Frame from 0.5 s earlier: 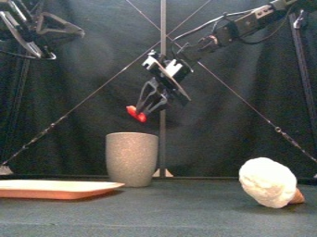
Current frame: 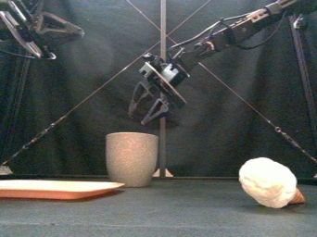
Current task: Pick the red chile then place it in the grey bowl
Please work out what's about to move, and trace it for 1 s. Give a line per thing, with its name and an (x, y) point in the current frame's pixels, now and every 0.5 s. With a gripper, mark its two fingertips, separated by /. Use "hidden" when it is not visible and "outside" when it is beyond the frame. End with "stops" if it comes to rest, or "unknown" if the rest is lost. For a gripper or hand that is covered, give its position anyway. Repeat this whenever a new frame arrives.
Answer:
right gripper: (130, 117)/(143, 124) (135, 33)/(139, 51) (182, 25)/(178, 42)

